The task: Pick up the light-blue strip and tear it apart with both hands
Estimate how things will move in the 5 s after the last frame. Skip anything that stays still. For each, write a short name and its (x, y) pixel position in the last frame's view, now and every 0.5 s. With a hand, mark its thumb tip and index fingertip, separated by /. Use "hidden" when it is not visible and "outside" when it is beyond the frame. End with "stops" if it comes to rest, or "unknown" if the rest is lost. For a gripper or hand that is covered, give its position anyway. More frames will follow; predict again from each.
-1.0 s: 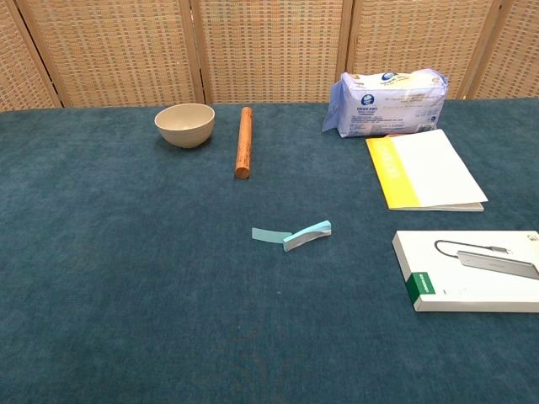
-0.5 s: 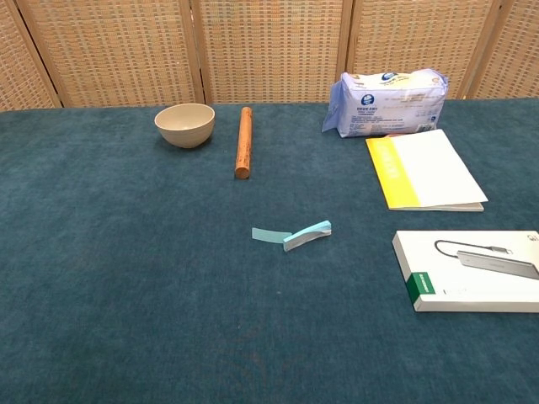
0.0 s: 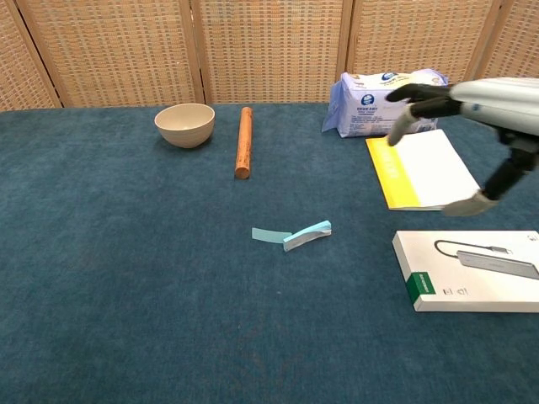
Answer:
light-blue sticky note pad: (307, 236) (307, 236) (307, 236) (307, 236) (307, 236) (306, 236) (289, 223) (267, 198) (252, 187) (255, 184) (257, 184)
light-blue paper strip: (272, 236) (272, 236) (272, 236) (272, 236) (272, 236) (271, 239) (251, 226) (226, 200) (210, 187) (214, 184) (216, 183)
left robot hand: outside outside outside outside outside outside outside (104, 132)/(141, 49) (152, 160)/(178, 106) (169, 184)/(187, 148) (202, 187)/(209, 164)
right robot hand: (443, 210)/(391, 144) (343, 218)/(317, 181) (334, 233)/(313, 205) (330, 239)/(314, 219) (326, 240)/(311, 224) (318, 235)/(311, 226) (299, 221)/(296, 214) (278, 197)/(274, 189) (264, 186)/(259, 179) (267, 183)/(263, 175) (268, 183)/(264, 175)

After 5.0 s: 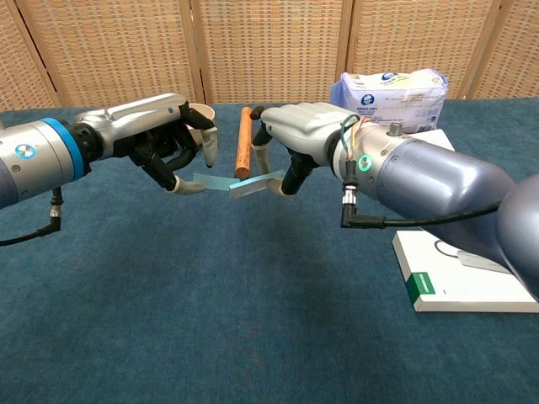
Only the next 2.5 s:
light-blue sticky note pad: (257, 183) (259, 181) (262, 179) (270, 178) (285, 176) (289, 207)
light-blue paper strip: (216, 183) (217, 180) (219, 178) (203, 176) (160, 170) (92, 181)
left robot hand: (205, 187)/(211, 165) (213, 185)/(217, 167) (217, 182)/(217, 172) (202, 178)/(200, 172) (158, 174)/(156, 167) (88, 175)/(105, 139)
right robot hand: (268, 183)/(264, 175) (270, 180)/(267, 172) (273, 178)/(270, 171) (281, 177)/(278, 169) (296, 176)/(293, 168) (308, 188)/(288, 136)

